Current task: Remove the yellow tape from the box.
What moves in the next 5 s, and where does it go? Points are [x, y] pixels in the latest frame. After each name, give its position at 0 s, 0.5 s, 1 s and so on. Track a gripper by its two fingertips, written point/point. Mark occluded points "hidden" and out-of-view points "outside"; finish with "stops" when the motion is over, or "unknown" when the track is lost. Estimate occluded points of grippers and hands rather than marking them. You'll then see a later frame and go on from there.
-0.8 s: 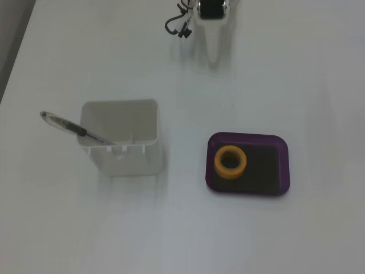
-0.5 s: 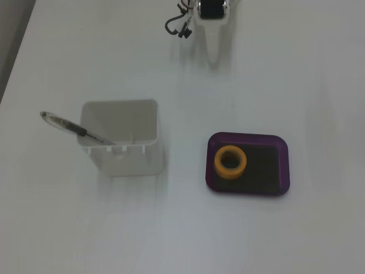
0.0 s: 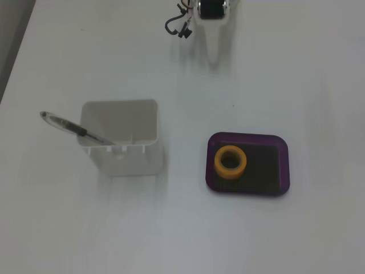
yellow tape roll: [230, 162] [230, 162] [230, 162] [230, 162] [230, 162] [232, 162] [234, 151] [236, 125] [237, 98] [228, 96] [225, 102]
gripper: [213, 58]/[213, 58] [212, 46]/[212, 46] [212, 49]/[213, 49] [213, 88]/[216, 99] [235, 123]/[240, 135] [234, 144]/[239, 156] [233, 145]/[236, 154] [236, 140]/[236, 140] [235, 96]/[235, 97] [224, 89]/[224, 89] [223, 92]/[225, 98]

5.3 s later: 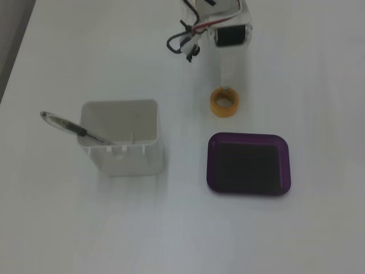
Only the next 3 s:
gripper: [224, 77]/[227, 86] [223, 28]/[226, 31] [220, 51]/[222, 54] [220, 56]/[219, 59] [219, 55]/[219, 55] stops

